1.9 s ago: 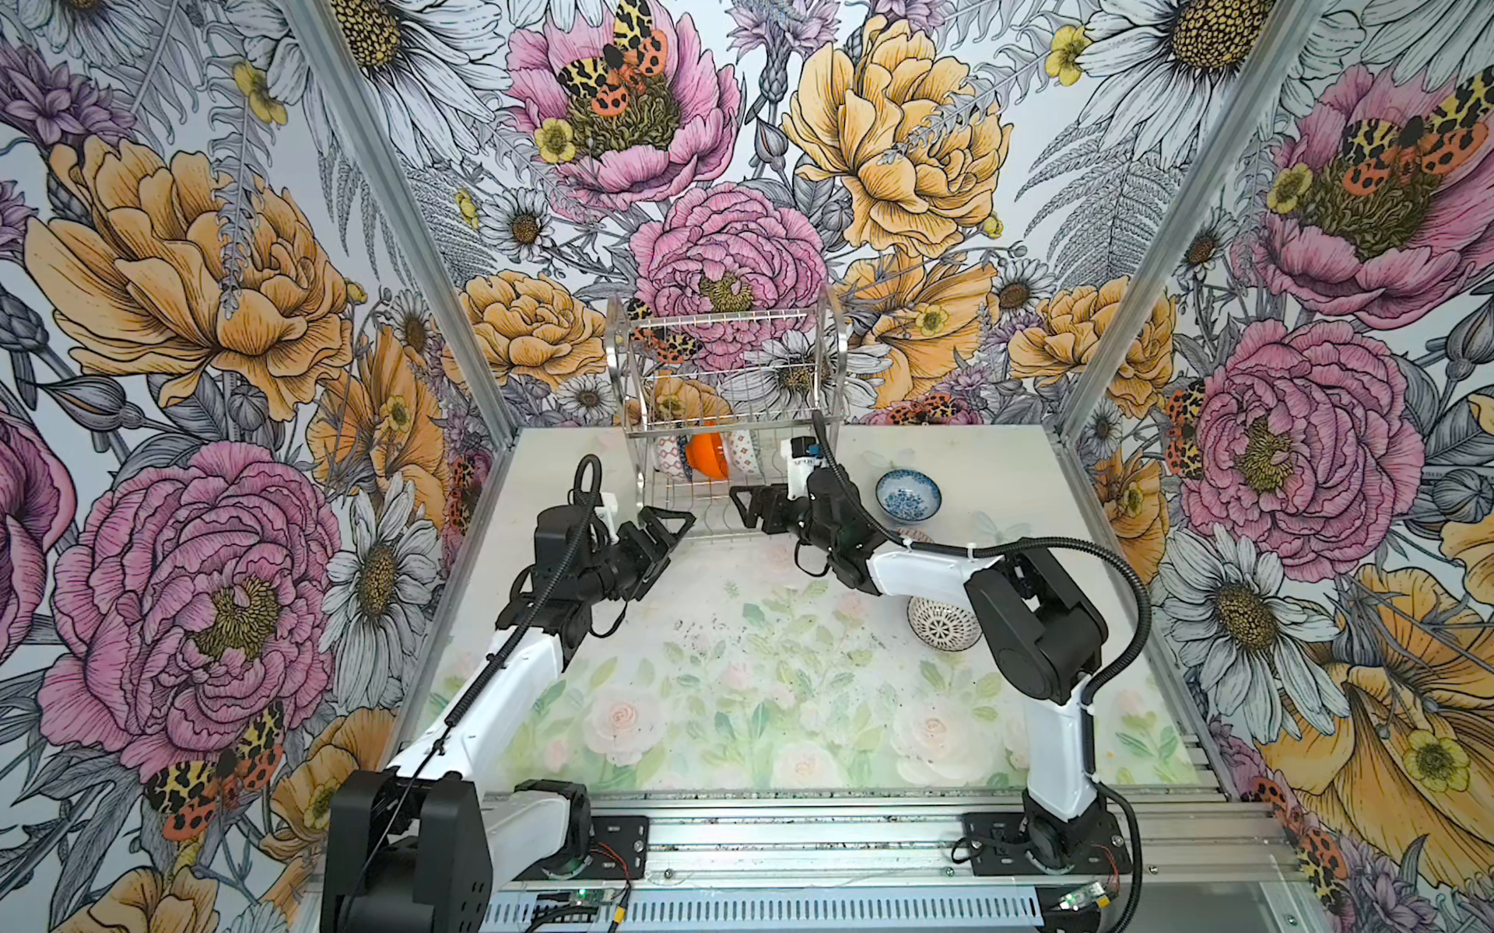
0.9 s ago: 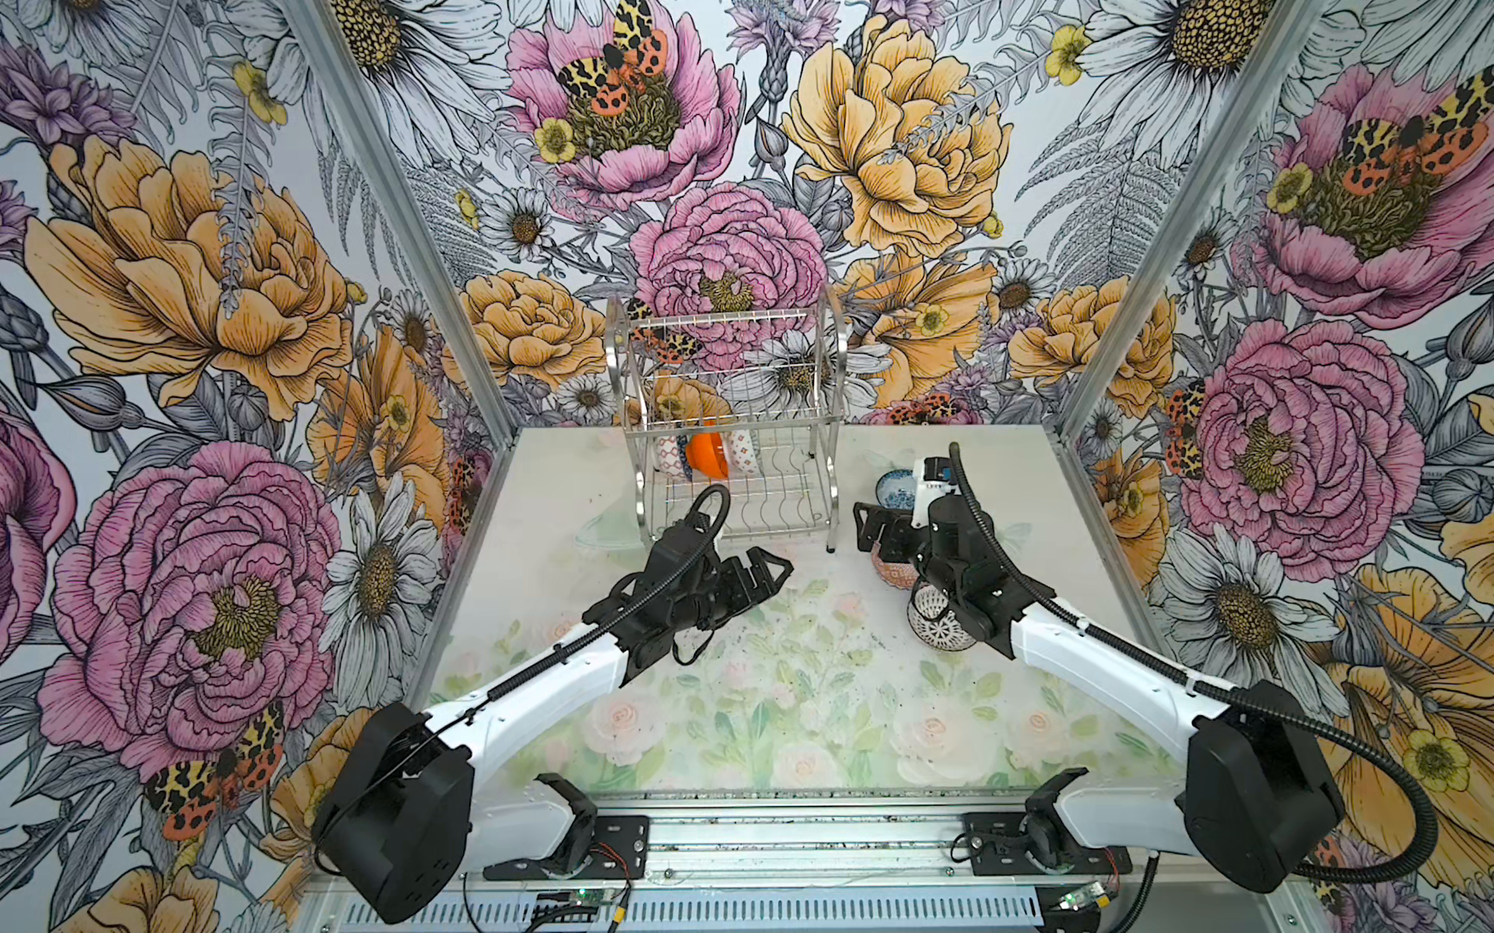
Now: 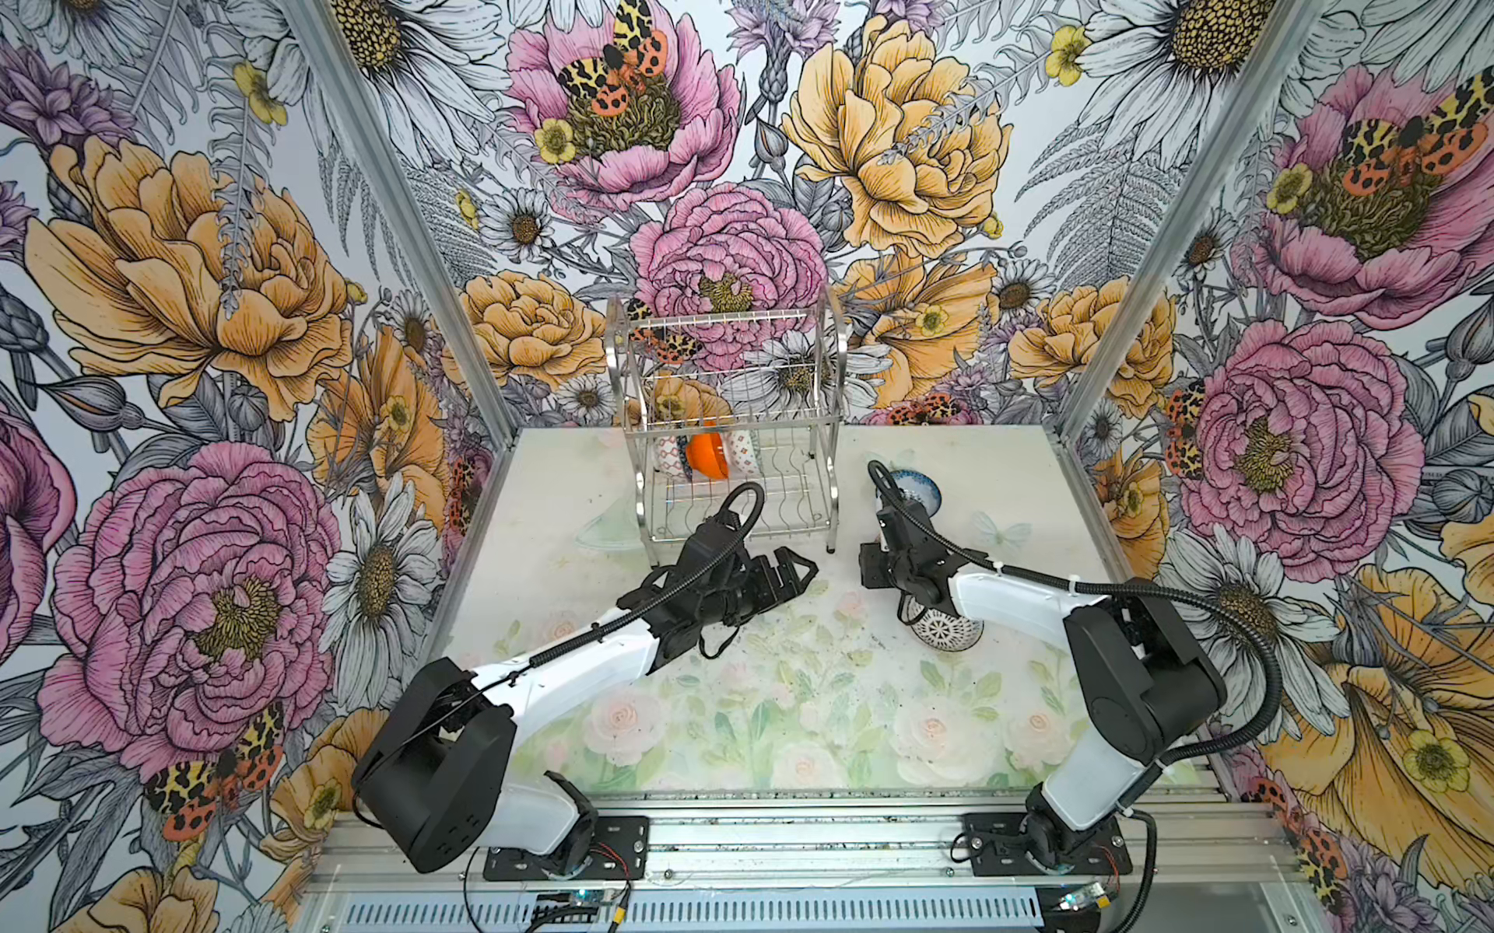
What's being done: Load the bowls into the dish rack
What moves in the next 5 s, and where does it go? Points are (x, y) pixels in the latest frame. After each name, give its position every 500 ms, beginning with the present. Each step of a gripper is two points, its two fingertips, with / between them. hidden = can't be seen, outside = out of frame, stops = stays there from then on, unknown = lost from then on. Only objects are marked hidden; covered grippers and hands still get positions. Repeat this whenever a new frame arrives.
blue patterned bowl with red interior: (906, 560) (903, 559) (894, 555) hidden hidden hidden (696, 585) (707, 541) (698, 511) (700, 499) (702, 499)
robot's left gripper: (772, 591)/(815, 567) (749, 589)/(789, 563) (726, 582)/(763, 553) (673, 580)/(703, 543) (645, 593)/(671, 552) (638, 595)/(663, 553) (631, 597)/(655, 555) (627, 592)/(650, 550) (628, 581)/(652, 540) (637, 572)/(661, 532) (638, 566)/(662, 527)
robot's right gripper: (860, 559)/(887, 558) (869, 562)/(875, 562) (848, 559)/(852, 559) (767, 585)/(770, 584) (705, 594)/(708, 593) (687, 593)/(689, 592) (675, 594)/(677, 593) (691, 536)/(693, 535) (690, 503)/(691, 503) (694, 490)/(695, 490) (698, 490)/(699, 490)

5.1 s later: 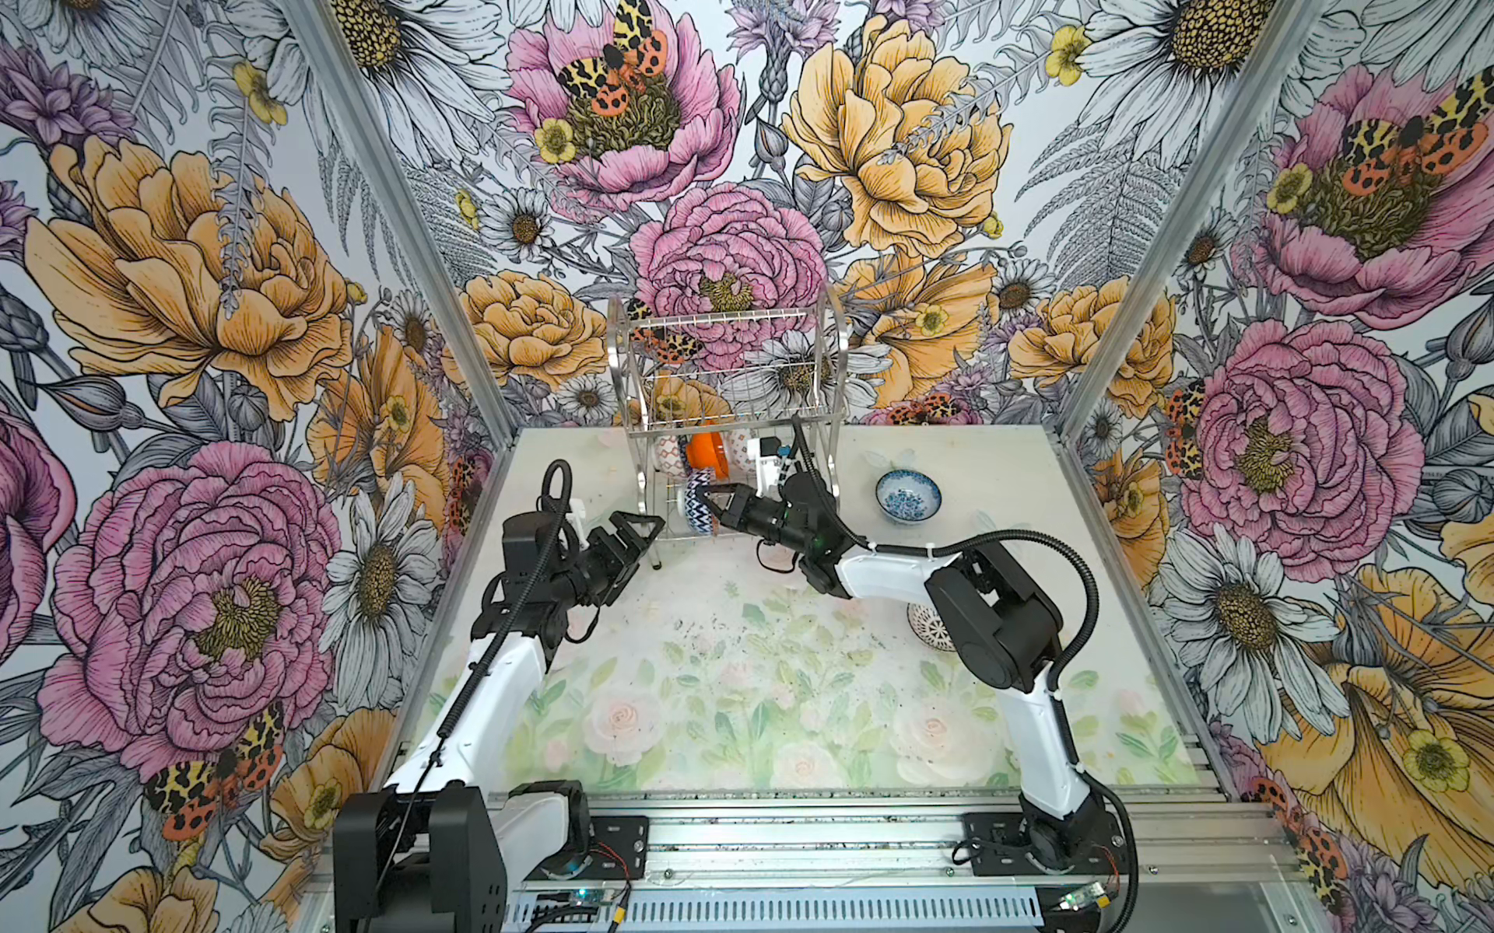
blue patterned bowl with red interior: (703, 499) (698, 500) (687, 501) (680, 500) (674, 497) (672, 497) (672, 498) stops
robot's right gripper: (698, 489)/(700, 490) (694, 488)/(695, 489) (681, 490)/(683, 491) (673, 486)/(674, 487) (666, 486)/(667, 486) (666, 485)/(667, 486) (670, 486)/(671, 486) (677, 491)/(678, 492) (678, 492)/(679, 493) (675, 495)/(676, 496) (669, 505)/(670, 505)

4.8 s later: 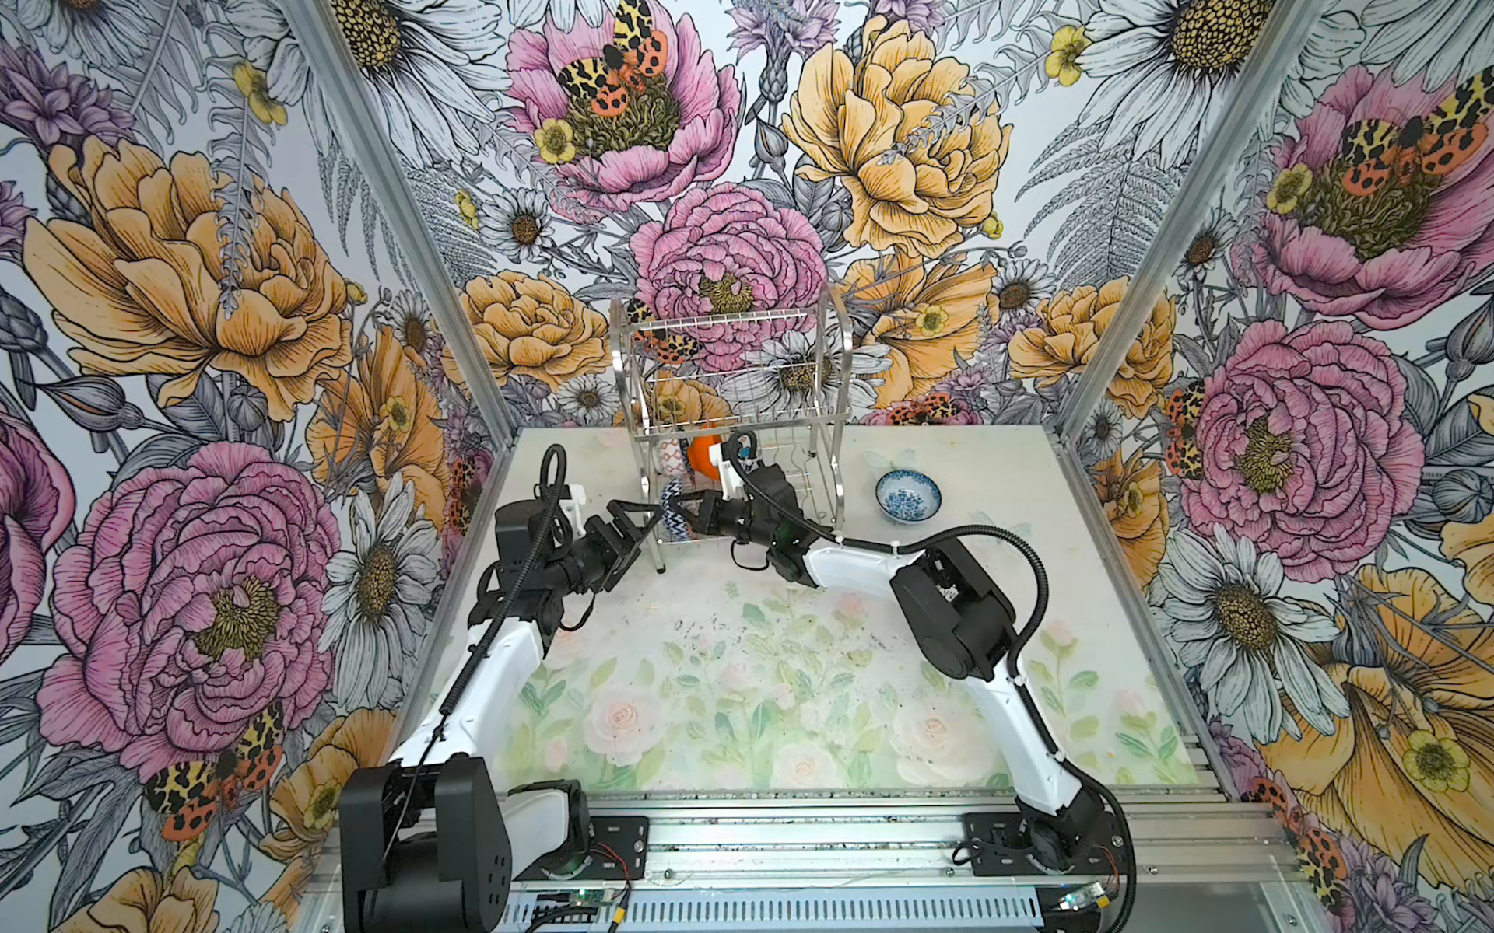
robot's left gripper: (638, 547)/(661, 510) (639, 548)/(661, 511) (638, 548)/(660, 511) (638, 549)/(660, 511) (638, 549)/(660, 512) (651, 561)/(677, 525) (680, 578)/(712, 548) (721, 586)/(760, 562) (759, 571)/(801, 551) (769, 557)/(814, 540) (757, 559)/(803, 541)
robot's right gripper: (669, 503)/(671, 503) (668, 504)/(670, 505) (667, 511)/(675, 512) (670, 516)/(681, 517) (676, 515)/(691, 516) (693, 523)/(714, 523) (724, 526)/(759, 524) (798, 516)/(842, 514) (915, 504)/(968, 523) (926, 485)/(964, 505) (926, 495)/(948, 508)

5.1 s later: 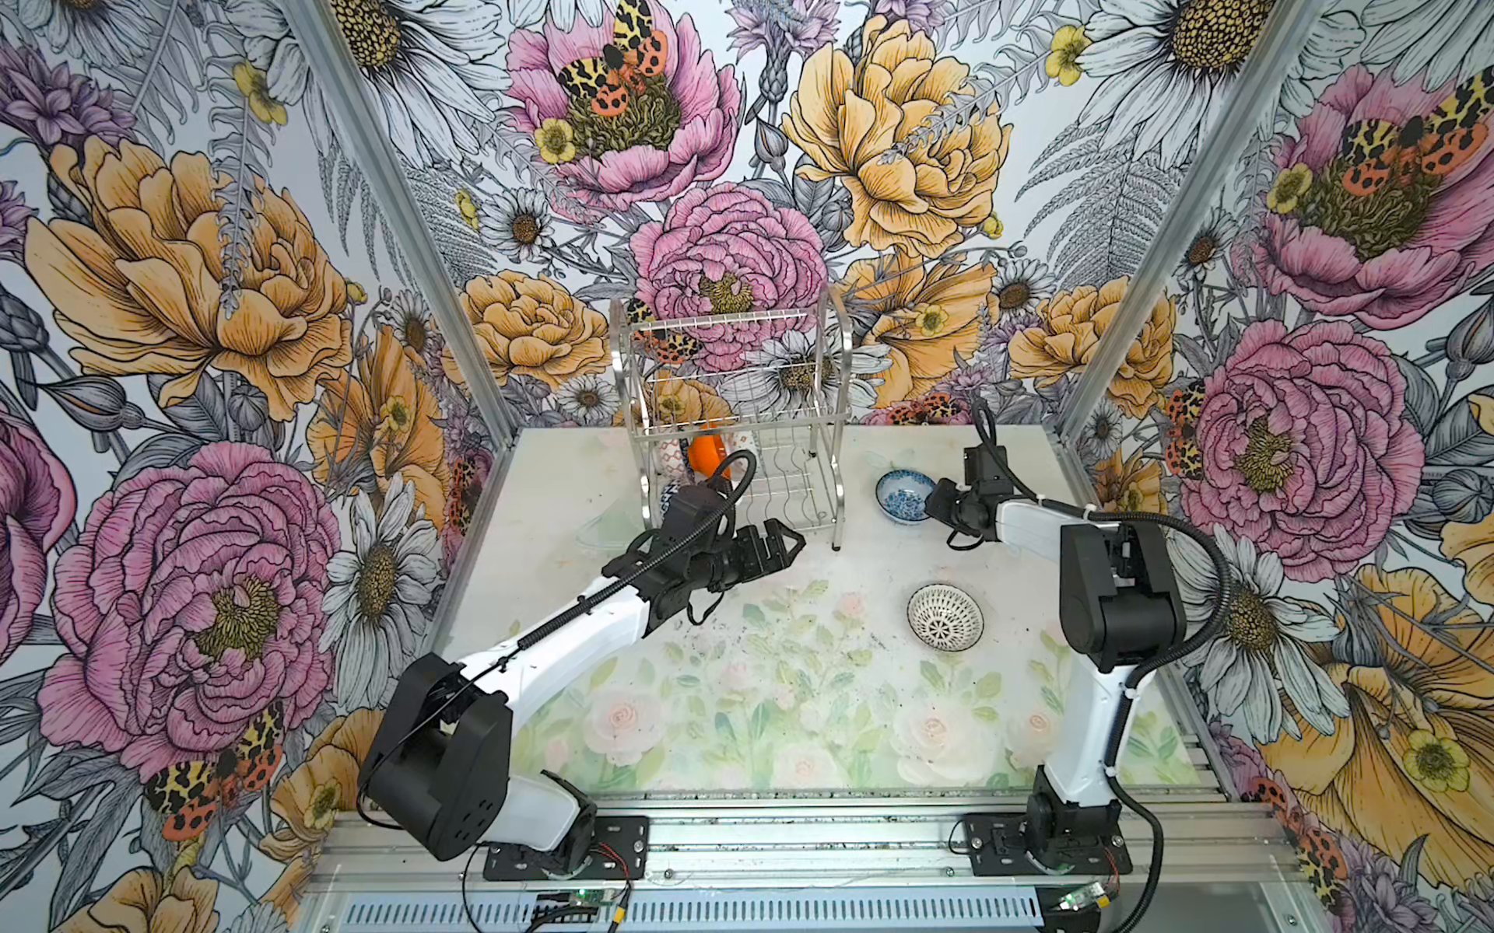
blue and white floral bowl: (908, 494) (915, 499) (886, 530) (802, 594) (754, 601) (752, 599) (752, 599) hidden hidden hidden (749, 590)
robot's left gripper: (757, 559)/(803, 541) (748, 554)/(794, 535) (712, 563)/(754, 540) (685, 603)/(722, 575) (659, 606)/(693, 575) (663, 608)/(696, 578) (666, 610)/(698, 579) (650, 610)/(673, 577) stops
robot's right gripper: (926, 500)/(944, 510) (931, 510)/(934, 512) (919, 525)/(922, 526) (825, 596)/(828, 595) (780, 596)/(783, 595) (771, 597)/(787, 593) (743, 584)/(787, 568) (708, 604)/(744, 588) (711, 610)/(730, 601) (713, 599)/(717, 597) (714, 599)/(716, 598)

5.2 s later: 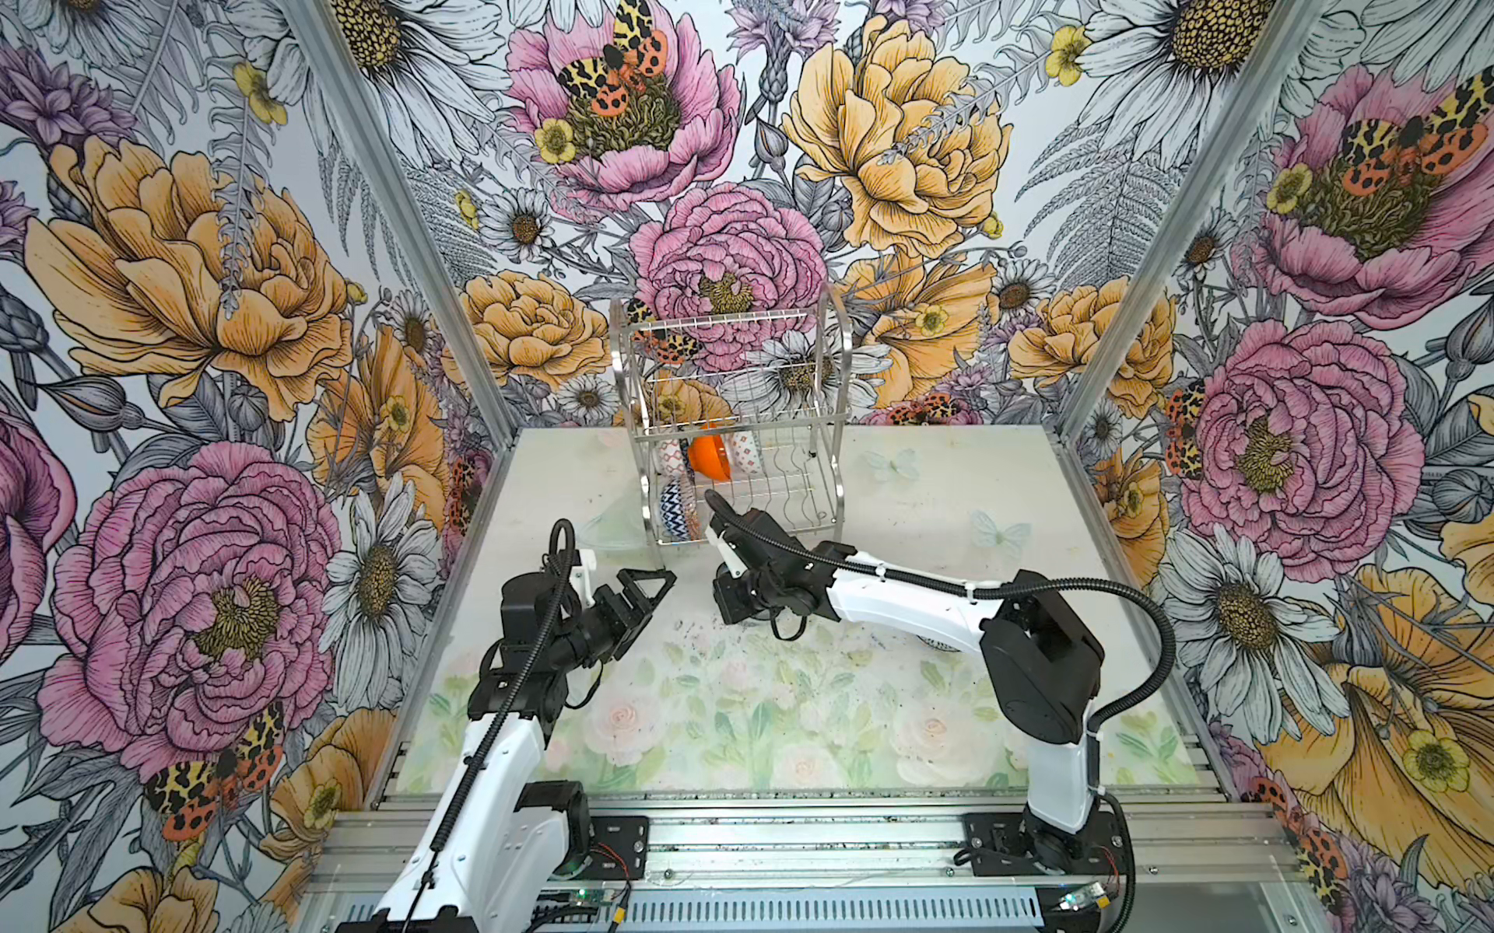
blue and white floral bowl: (749, 590) (754, 543) (742, 518) (738, 500) (731, 501) (722, 499) stops
robot's left gripper: (651, 612)/(673, 577) (671, 573)/(702, 547) (670, 570)/(704, 545) (675, 564)/(710, 540) (679, 560)/(715, 536) stops
robot's right gripper: (717, 596)/(720, 595) (734, 541)/(736, 541) (731, 513)/(733, 513) (734, 490)/(735, 490) (729, 489)/(730, 490) (720, 486)/(721, 487) (713, 481)/(715, 482) (713, 483)/(714, 484) stops

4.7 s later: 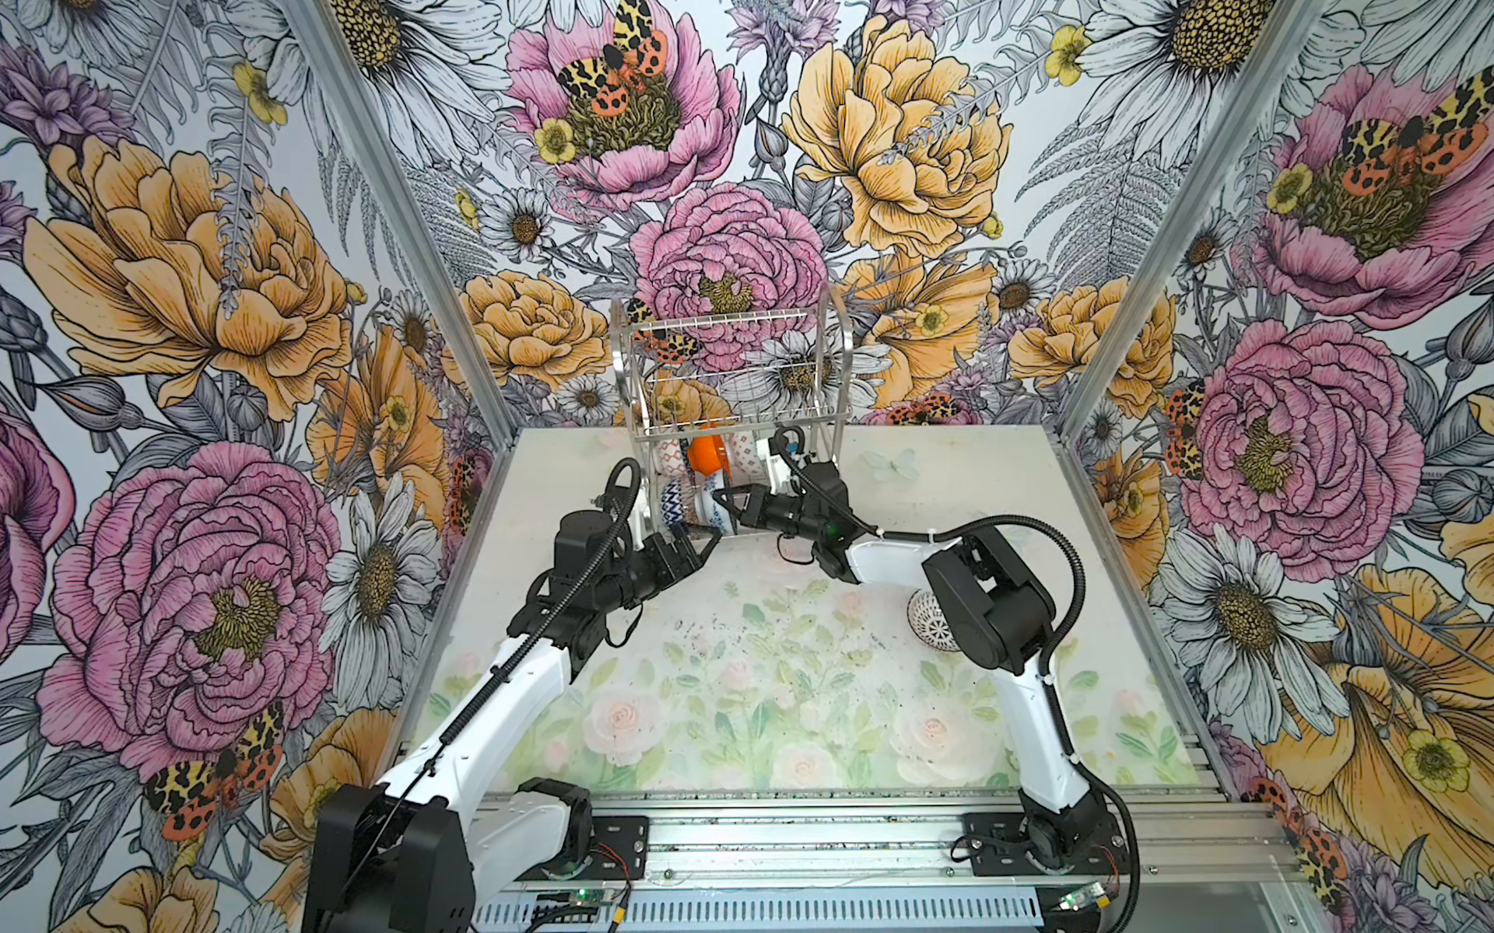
robot's left gripper: (684, 557)/(719, 533) (685, 556)/(720, 532) (685, 558)/(720, 533) (685, 557)/(721, 533) (688, 558)/(724, 535) (688, 557)/(723, 534) (688, 556)/(723, 534) (695, 567)/(731, 546) (714, 576)/(749, 556) (759, 593)/(795, 576) (775, 599)/(812, 585)
robot's right gripper: (717, 494)/(718, 494) (715, 495)/(716, 495) (715, 499)/(721, 500) (718, 504)/(725, 505) (722, 505)/(730, 506) (728, 507)/(741, 508) (742, 515)/(764, 514) (761, 529)/(799, 525) (818, 550)/(868, 549) (874, 612)/(917, 612) (889, 629)/(921, 629)

